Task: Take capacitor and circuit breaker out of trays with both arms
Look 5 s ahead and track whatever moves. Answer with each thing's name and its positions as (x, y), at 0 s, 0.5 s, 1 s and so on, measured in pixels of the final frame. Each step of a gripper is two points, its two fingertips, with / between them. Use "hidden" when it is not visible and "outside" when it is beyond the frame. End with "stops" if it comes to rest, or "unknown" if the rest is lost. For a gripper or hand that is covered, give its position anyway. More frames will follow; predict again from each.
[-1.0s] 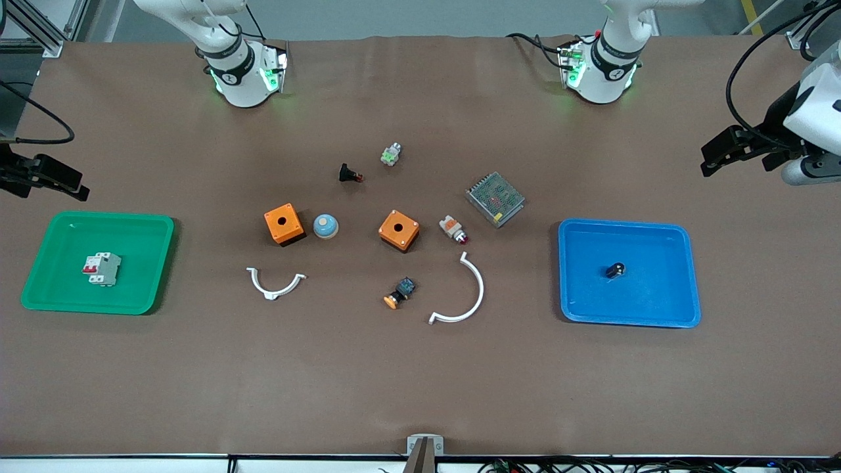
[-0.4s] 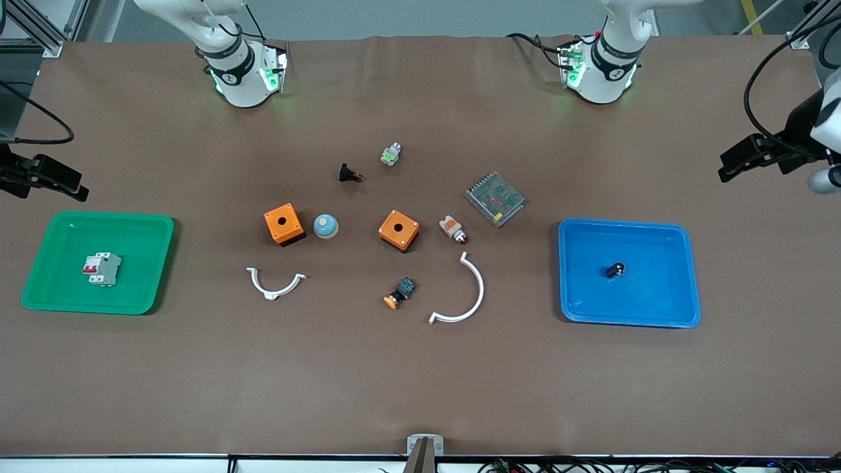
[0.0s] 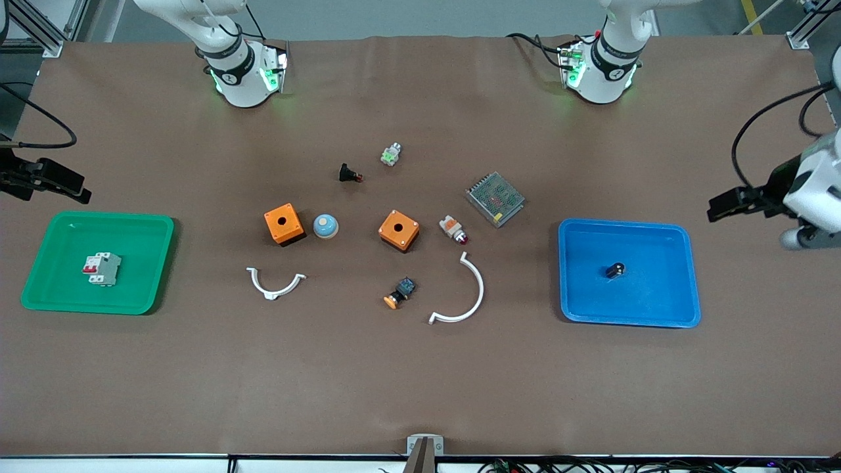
white circuit breaker with red switch: (101, 269) (101, 269) (101, 269) (101, 269) (101, 269) (101, 269) (101, 269) (100, 266) (103, 247) (188, 224) (299, 221)
small black capacitor: (615, 271) (615, 271) (615, 271) (615, 271) (615, 271) (615, 271) (613, 270) (575, 259) (507, 248) (451, 247) (434, 267)
robot's left gripper: (712, 218)/(763, 213) (656, 245)/(698, 242) (621, 255)/(654, 254) (609, 264)/(635, 263) (606, 268)/(630, 267) (606, 269)/(624, 269) (613, 274)/(626, 274) (574, 265)/(587, 265) (508, 254)/(521, 250) (454, 251)/(465, 245) (437, 273)/(448, 267)
robot's right gripper: (34, 196)/(87, 199) (28, 209)/(79, 216) (10, 248)/(55, 249) (22, 270)/(63, 267) (56, 274)/(93, 271) (74, 271)/(107, 268) (87, 271)/(103, 269) (89, 270)/(103, 269) (83, 248)/(100, 246) (174, 226)/(192, 226) (290, 221)/(307, 222)

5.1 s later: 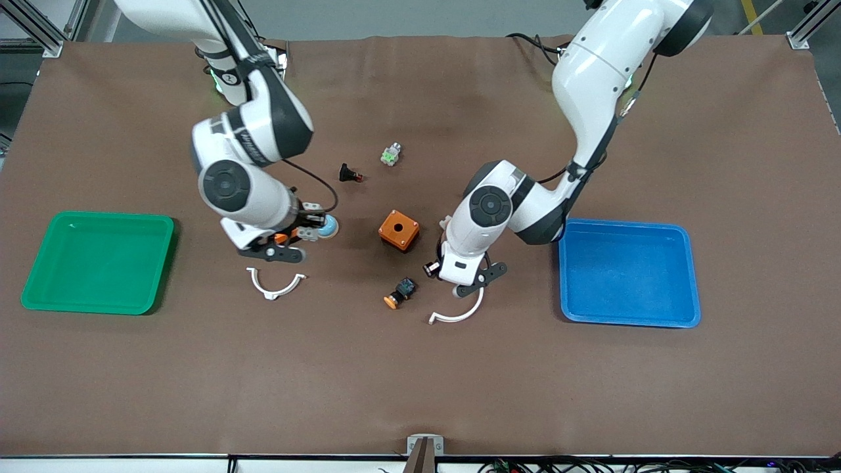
white circuit breaker with red switch: (311, 221) (344, 234) (355, 238) stops
robot's left gripper: (436, 274)/(447, 268) (437, 281)/(447, 275) (435, 291)/(465, 274) (505, 288)/(544, 270) (599, 249)/(647, 233) (704, 191)/(764, 183) (720, 164)/(780, 159) (727, 159)/(787, 154) (710, 151)/(767, 149) (700, 148)/(757, 146) (703, 147)/(760, 145)
robot's right gripper: (299, 222)/(315, 224) (337, 236)/(351, 239) (346, 238)/(360, 239) (333, 229)/(363, 233) (268, 184)/(309, 189) (176, 184)/(218, 185) (92, 174)/(141, 173) (60, 167)/(113, 166) (52, 169)/(107, 168) (45, 169)/(101, 169) (40, 169)/(96, 169)

